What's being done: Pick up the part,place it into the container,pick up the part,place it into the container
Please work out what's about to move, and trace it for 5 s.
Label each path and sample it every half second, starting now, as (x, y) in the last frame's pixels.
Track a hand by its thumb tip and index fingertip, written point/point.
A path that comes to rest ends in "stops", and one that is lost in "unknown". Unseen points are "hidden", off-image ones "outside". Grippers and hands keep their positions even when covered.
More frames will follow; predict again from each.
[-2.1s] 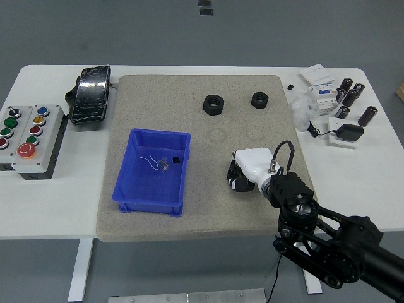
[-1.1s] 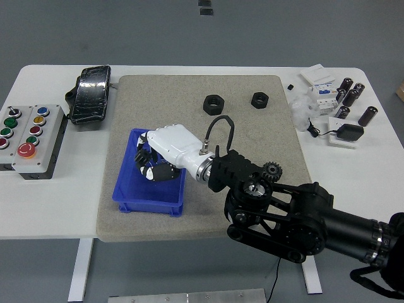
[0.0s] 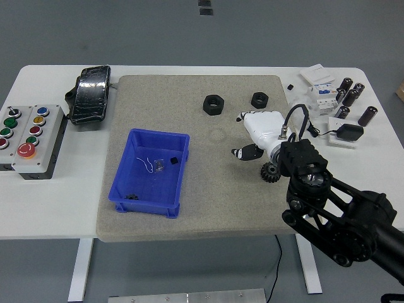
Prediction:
large black gear: (271, 172) (271, 172) (272, 171) (272, 169) (268, 164) hidden hidden (269, 163) (269, 163) (269, 162) (260, 153)
white and black robot hand: (232, 151)/(238, 120) (247, 187)/(258, 145) (260, 187)/(270, 157) (263, 175)/(271, 155) (241, 151)/(245, 138) (206, 142)/(208, 128) (229, 178)/(233, 142) (249, 182)/(257, 148) (259, 181)/(270, 154) (262, 171)/(270, 154) (253, 163)/(262, 144)

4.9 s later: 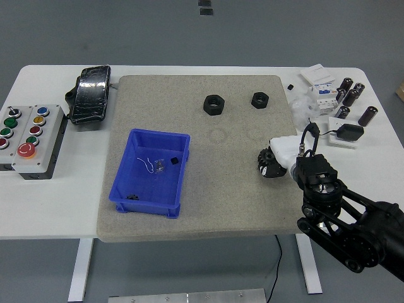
large black gear: (268, 158) (232, 133) (155, 162) (153, 168) (157, 174) (170, 178) stops
white and black robot hand: (261, 168)/(269, 150) (224, 144)/(234, 122) (155, 177)/(153, 148) (152, 182)/(150, 154) (157, 184)/(154, 159) (162, 179)/(154, 144) (188, 126)/(193, 90) (250, 131)/(265, 106) (267, 139)/(279, 126) (277, 123)/(281, 118) (296, 105)/(284, 113)

